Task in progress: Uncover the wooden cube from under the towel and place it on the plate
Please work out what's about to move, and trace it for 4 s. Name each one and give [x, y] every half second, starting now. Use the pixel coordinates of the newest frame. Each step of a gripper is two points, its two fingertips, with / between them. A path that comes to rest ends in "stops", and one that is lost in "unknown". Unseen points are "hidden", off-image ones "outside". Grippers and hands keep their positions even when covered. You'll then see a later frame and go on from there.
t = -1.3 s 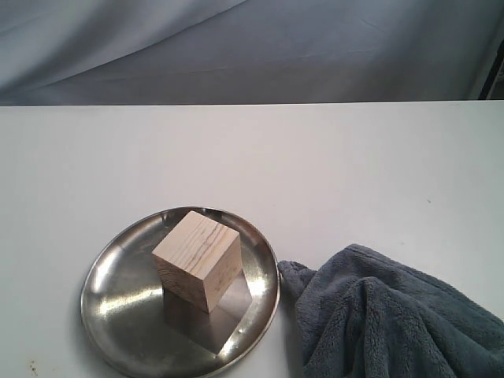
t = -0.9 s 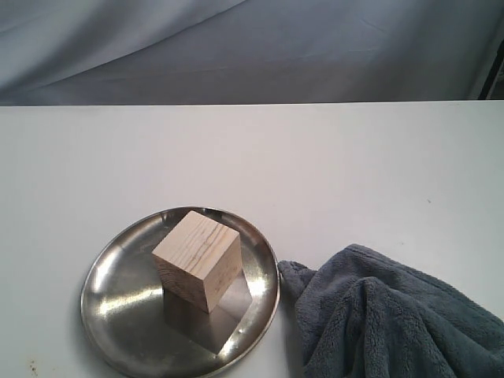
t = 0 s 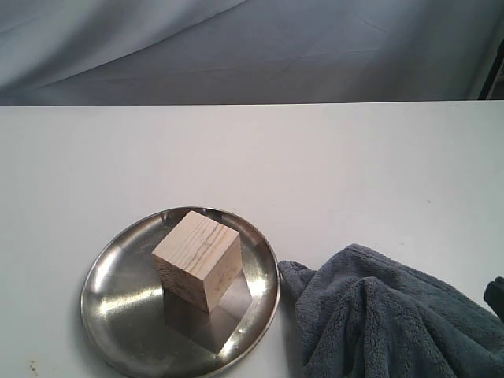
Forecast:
robot's right gripper: [496, 286]/[496, 286] outside outside outside outside stops

